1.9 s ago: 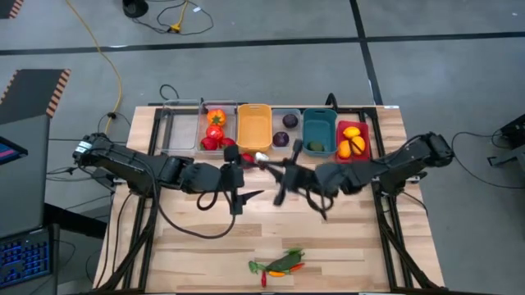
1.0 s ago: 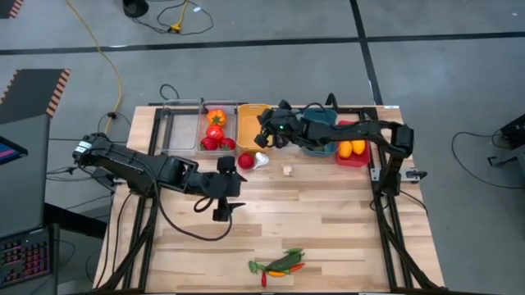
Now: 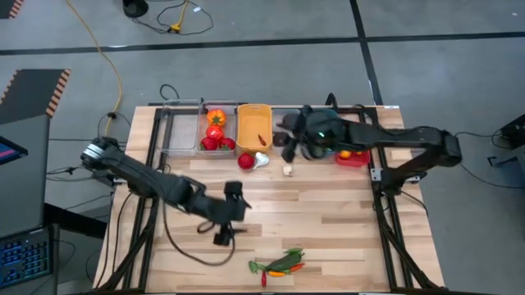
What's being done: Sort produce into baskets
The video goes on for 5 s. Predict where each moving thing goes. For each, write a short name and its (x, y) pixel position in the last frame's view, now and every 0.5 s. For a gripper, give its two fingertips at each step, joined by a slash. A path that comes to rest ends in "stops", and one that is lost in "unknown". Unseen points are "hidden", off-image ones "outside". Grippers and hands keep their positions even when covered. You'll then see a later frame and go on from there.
short green pepper: (253, 267) (253, 267) (253, 267) hidden hidden hidden hidden hidden hidden hidden (258, 141)
robot's left gripper: (251, 209)/(247, 230) (258, 247)/(251, 266) (259, 257)/(251, 275) (258, 257)/(251, 275) (257, 260)/(252, 271) (257, 259)/(252, 271) (257, 259)/(252, 271) (255, 260)/(252, 266) (255, 213)/(253, 218) (252, 143)/(252, 149) (247, 123)/(250, 133)
robot's right gripper: (272, 133)/(276, 126) (288, 192)/(288, 183) (292, 231)/(292, 222) (287, 245)/(287, 236) stops

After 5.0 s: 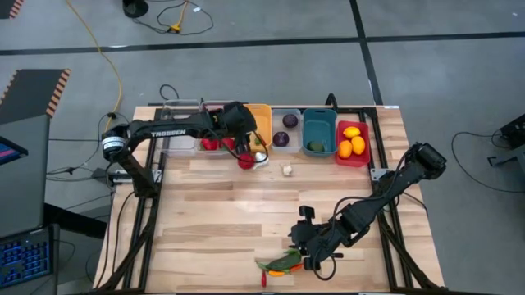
large dark green pepper: (284, 262) (284, 262) (284, 262) (282, 261) (281, 259) (279, 258) (265, 238) (252, 184) (257, 134) (254, 131) (251, 129)
robot's left gripper: (247, 123)/(250, 133) (249, 125)/(252, 136) (249, 127)/(252, 138) (249, 127)/(252, 138) (249, 127)/(252, 138) (250, 129)/(253, 140) (239, 128)/(241, 141) (218, 156)/(218, 169) (217, 167)/(216, 180) (219, 167)/(218, 180) (241, 203)/(236, 216)
robot's right gripper: (290, 248)/(289, 237) (294, 260)/(292, 246) (294, 268)/(292, 254) (295, 267)/(293, 253) (298, 268)/(295, 254) (292, 260)/(291, 252) (279, 237)/(277, 229) (264, 183)/(262, 175) (269, 138)/(269, 130) (271, 135)/(272, 123) (279, 146)/(278, 134)

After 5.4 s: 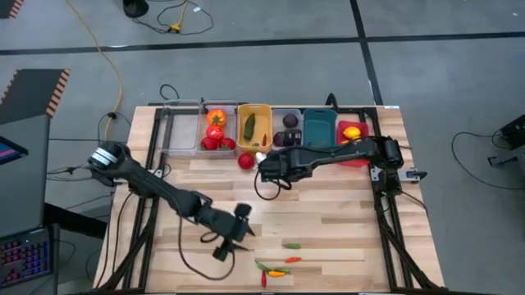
slender green chili: (263, 267) (263, 267) (263, 267) (264, 267) (264, 246) (258, 189) (252, 144) stops
robot's left gripper: (254, 236)/(248, 249) (262, 259)/(256, 272) (265, 262)/(260, 274) (263, 265)/(262, 269) (264, 252)/(263, 255) (259, 176)/(259, 180) (248, 128)/(250, 134) (248, 134)/(250, 142) (250, 138)/(252, 147) stops
robot's right gripper: (290, 153)/(290, 141) (285, 161)/(289, 148) (277, 191)/(281, 176) (277, 211)/(280, 196) (289, 224)/(290, 208) (290, 223)/(291, 208) (289, 224)/(290, 208) (291, 235)/(293, 219) (297, 254)/(298, 240) (294, 250)/(295, 237) (288, 248)/(288, 238)

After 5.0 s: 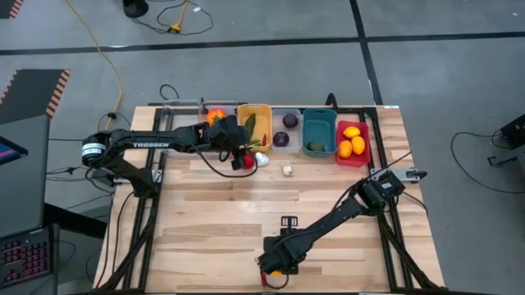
robot's left gripper: (250, 139)/(252, 147) (248, 140)/(250, 149) (247, 140)/(249, 149) (247, 140)/(249, 148) (222, 129)/(225, 139) (204, 142)/(206, 151) (208, 149)/(210, 158) (218, 166)/(218, 175) (246, 212)/(242, 222) (262, 259)/(256, 268) (268, 270)/(262, 278)
robot's right gripper: (288, 248)/(288, 238) (289, 248)/(288, 238) (293, 250)/(293, 240) (292, 245)/(292, 243) (276, 214)/(276, 212) (258, 152)/(258, 149) (262, 132)/(263, 129) (268, 135)/(271, 125) (277, 134)/(281, 124) (276, 153)/(280, 142) (273, 177)/(276, 166)

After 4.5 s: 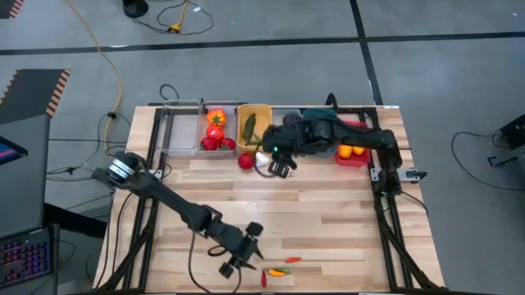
bright red chili: (264, 279) (264, 279) (265, 279) (265, 279) (266, 279) (268, 276) (268, 268) (269, 240) (263, 184) (261, 146) (263, 134)
yellow-orange chili: (276, 274) (276, 274) (276, 274) (276, 274) (276, 274) (276, 271) (276, 264) (275, 245) stops
small curved green chili: (282, 270) (282, 270) (282, 270) (282, 270) (282, 270) (283, 267) (284, 260) stops
robot's left gripper: (262, 259)/(256, 268) (268, 270)/(262, 278) (267, 272)/(261, 280) (268, 270)/(262, 279) (268, 270)/(263, 277) (267, 272)/(265, 275) (265, 264)/(264, 265) (267, 237)/(266, 239) (261, 188)/(261, 190) (250, 128)/(251, 130) (244, 116)/(247, 123)
robot's right gripper: (276, 153)/(280, 142) (273, 177)/(276, 166) (274, 191)/(277, 179) (275, 194)/(277, 182) (275, 194)/(277, 182) (275, 194)/(277, 182) (281, 191)/(283, 179) (280, 179)/(283, 167) (279, 168)/(282, 157) (280, 178)/(282, 166) (285, 202)/(286, 190)

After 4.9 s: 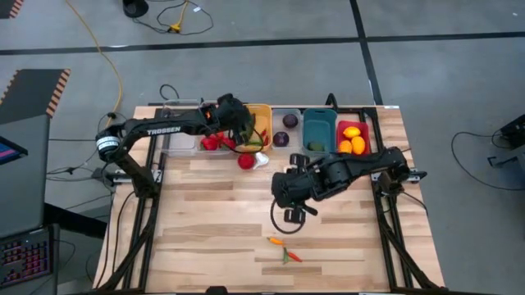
orange-red chili: (294, 256) hidden hidden hidden hidden (294, 257) (286, 236) (277, 209) hidden hidden hidden
robot's left gripper: (244, 115)/(246, 122) (245, 121)/(248, 129) (247, 129)/(250, 137) (247, 129)/(250, 137) (247, 129)/(250, 137) (247, 129)/(250, 137) (247, 129)/(249, 137) (238, 126)/(239, 136) (233, 147)/(233, 157) (238, 176)/(236, 186) (262, 215)/(259, 225)
robot's right gripper: (284, 196)/(285, 184) (292, 241)/(295, 229) (292, 261)/(295, 250) (293, 265)/(296, 254) (292, 262)/(295, 252) (293, 260)/(294, 252) (292, 257)/(293, 254) (274, 210)/(275, 208) (258, 144)/(259, 142) (253, 136)/(256, 130) (252, 129)/(256, 121)

